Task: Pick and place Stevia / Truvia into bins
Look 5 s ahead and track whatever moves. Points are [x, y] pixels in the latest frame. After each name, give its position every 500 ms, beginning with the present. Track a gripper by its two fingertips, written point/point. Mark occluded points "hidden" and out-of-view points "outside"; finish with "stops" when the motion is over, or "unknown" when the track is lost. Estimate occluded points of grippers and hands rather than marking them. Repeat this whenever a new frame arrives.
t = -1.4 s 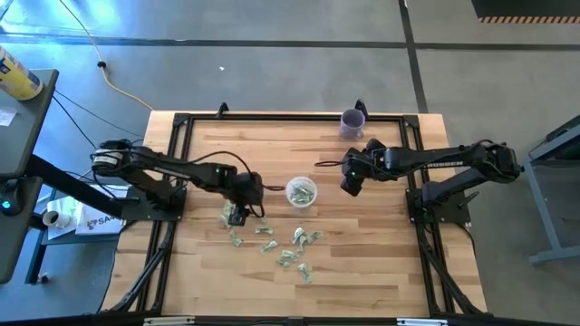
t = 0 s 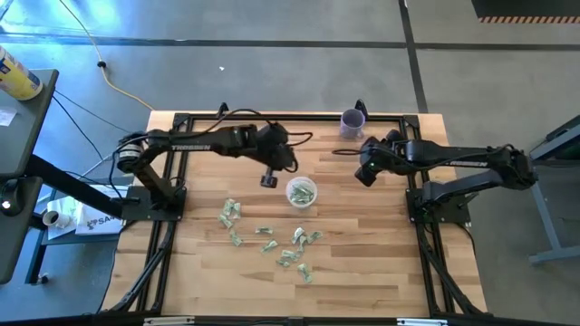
green sweetener packet: [237, 210] [237, 210] [237, 210] [237, 210] [237, 210] hidden hidden [270, 169] [293, 169] [300, 190] [300, 191]
robot's left gripper: [290, 166]/[290, 166] [299, 189]/[298, 193] [254, 175]/[256, 188] [234, 207]/[241, 212] [236, 210]/[245, 212] [232, 212]/[241, 214] [234, 213]/[237, 214] [262, 178]/[263, 178] [294, 178]/[294, 178] [304, 186]/[303, 187] [271, 170]/[271, 181]
robot's right gripper: [365, 159]/[373, 150] [366, 160]/[375, 151] [362, 164]/[371, 155] [359, 166]/[368, 157] [360, 165]/[368, 156] [360, 162]/[369, 153] [363, 155]/[371, 146] [358, 155]/[366, 146] [355, 154]/[364, 145] [353, 158]/[361, 149] [353, 161]/[361, 152]

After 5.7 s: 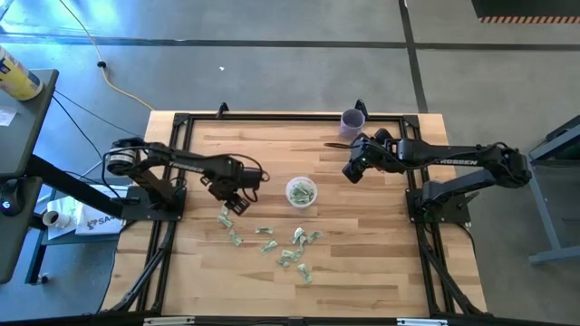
green sweetener packet: [227, 206] [227, 206] [248, 196] hidden [300, 183] [302, 190] stops
robot's left gripper: [221, 197]/[229, 204] [221, 204]/[228, 210] [240, 193]/[240, 193] [292, 172]/[292, 172] [301, 187]/[301, 190] [274, 176]/[274, 187] [230, 207]/[227, 215] [229, 214]/[223, 225] [228, 217]/[226, 220] [260, 178]/[260, 179] [304, 175]/[304, 175]

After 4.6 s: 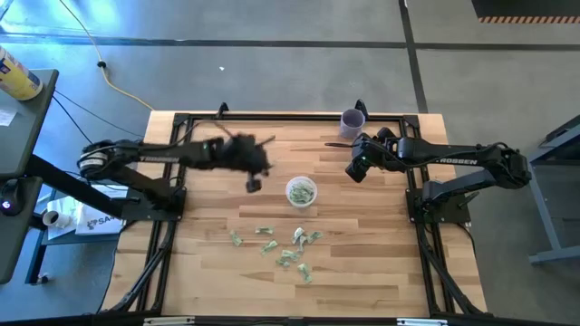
robot's left gripper: [270, 167]/[270, 168] [305, 179]/[305, 179] [301, 186]/[300, 189] [302, 175]/[301, 183] [271, 172]/[271, 178] [240, 213]/[240, 217] [233, 228]/[235, 234] [241, 229]/[240, 240] [235, 234]/[231, 242] [233, 240]/[228, 249] [237, 236]/[236, 238]
robot's right gripper: [355, 156]/[363, 147] [354, 156]/[363, 147] [355, 154]/[363, 145] [355, 155]/[363, 146] [354, 157]/[363, 148] [335, 169]/[342, 161] [336, 185]/[343, 176] [342, 192]/[348, 182] [336, 198]/[341, 188] stops

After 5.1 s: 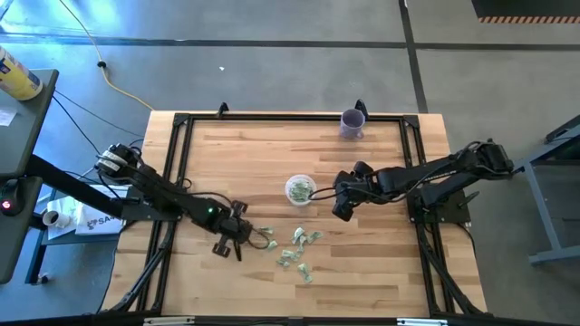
green sweetener packet: hidden [285, 186] [303, 187] stops
green sweetener packet: [264, 231] [264, 231] [264, 231] [264, 231] [264, 231] hidden hidden hidden hidden [306, 187] [303, 187]
robot's left gripper: [242, 232]/[242, 232] [275, 190]/[275, 190] [303, 184]/[303, 184] [303, 185]/[303, 191] [273, 203]/[272, 210] [266, 225]/[264, 236] [266, 223]/[265, 233] [271, 202]/[271, 204] [301, 185]/[301, 185] [303, 186]/[303, 190] [295, 183]/[295, 190]
robot's right gripper: [336, 196]/[342, 185] [339, 185]/[346, 175] [342, 183]/[349, 174] [342, 183]/[349, 174] [342, 182]/[349, 173] [342, 185]/[348, 176] [342, 188]/[348, 178] [340, 179]/[347, 170] [342, 164]/[349, 157] stops

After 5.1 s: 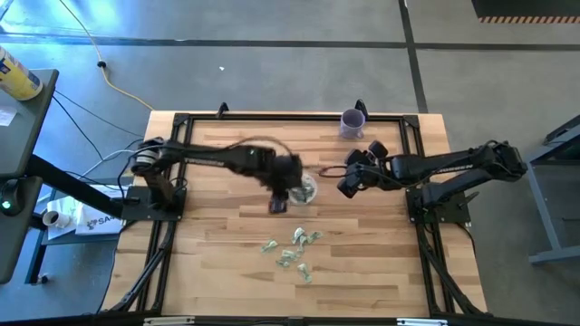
green sweetener packet: [269, 246] [269, 246] hidden hidden hidden hidden hidden hidden hidden [298, 188] [298, 188]
robot's left gripper: [290, 189]/[290, 197] [272, 222]/[275, 231] [264, 234]/[272, 247] [265, 234]/[269, 241] [263, 221]/[263, 222] [308, 193]/[308, 194] [305, 191]/[305, 194] [305, 185]/[305, 189] [296, 197]/[297, 206] [291, 217]/[293, 223] [284, 223]/[290, 235]
robot's right gripper: [345, 167]/[351, 159] [340, 196]/[346, 187] [344, 214]/[350, 204] [344, 213]/[351, 203] [340, 201]/[347, 193] [338, 196]/[345, 189] [342, 196]/[349, 189] [344, 193]/[350, 186] [344, 196]/[351, 188] [346, 209]/[352, 200] [346, 231]/[351, 222]

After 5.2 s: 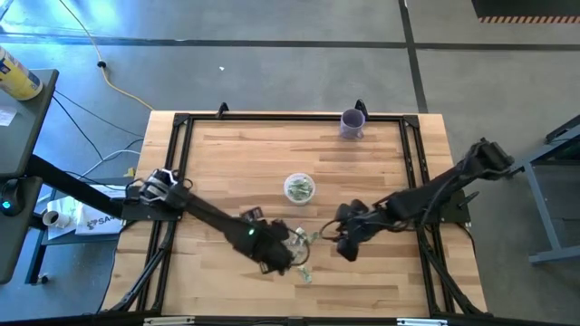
green sweetener packet: [314, 237] [314, 237] [314, 237] [314, 237] hidden [298, 187] [296, 190] hidden hidden hidden [300, 188]
robot's left gripper: [268, 229]/[272, 241] [248, 223]/[254, 231] [245, 188]/[252, 194] [241, 173]/[248, 177] [235, 174]/[242, 178] stops
robot's right gripper: [333, 239]/[336, 230] [323, 232]/[322, 221] [318, 241]/[316, 227] [313, 241]/[312, 232] [312, 224]/[312, 224] [300, 185]/[300, 185] [294, 195]/[295, 193] [293, 196]/[293, 186] [307, 235]/[301, 226] [295, 244]/[291, 236] [295, 245]/[292, 236]

